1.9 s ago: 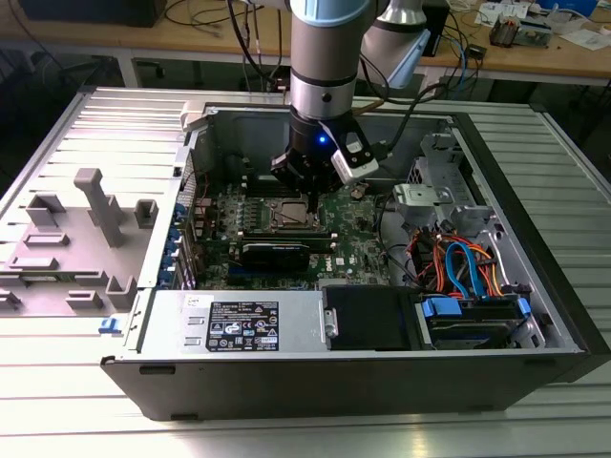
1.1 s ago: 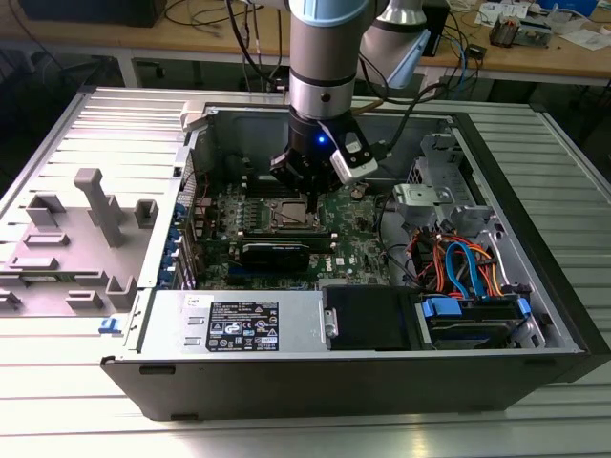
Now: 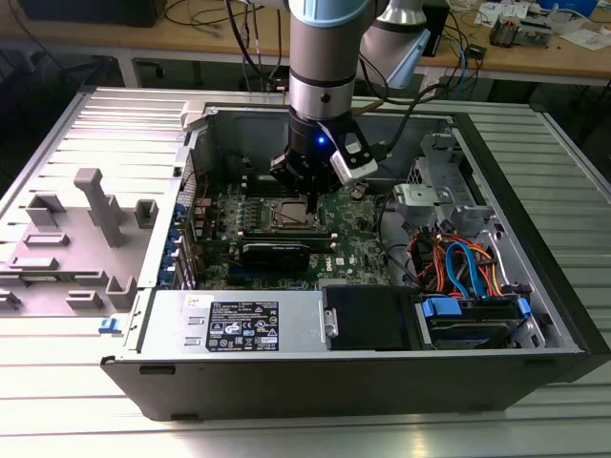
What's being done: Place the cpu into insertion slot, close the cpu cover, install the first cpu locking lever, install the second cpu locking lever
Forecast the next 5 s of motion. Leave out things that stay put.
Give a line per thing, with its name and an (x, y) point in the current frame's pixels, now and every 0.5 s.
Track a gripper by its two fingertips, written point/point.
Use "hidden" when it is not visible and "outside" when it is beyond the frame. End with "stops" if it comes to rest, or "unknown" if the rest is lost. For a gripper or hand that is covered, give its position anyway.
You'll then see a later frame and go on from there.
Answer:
gripper: (312, 208)/(311, 208) (312, 208)/(311, 208) (312, 206)/(311, 206) (311, 210)/(311, 210) (308, 212)/(308, 212) (301, 214)/(301, 214) (294, 216)/(294, 216) (288, 219)/(287, 219) (284, 222)/(284, 222) (279, 225)/(279, 225) (276, 224)/(276, 224)

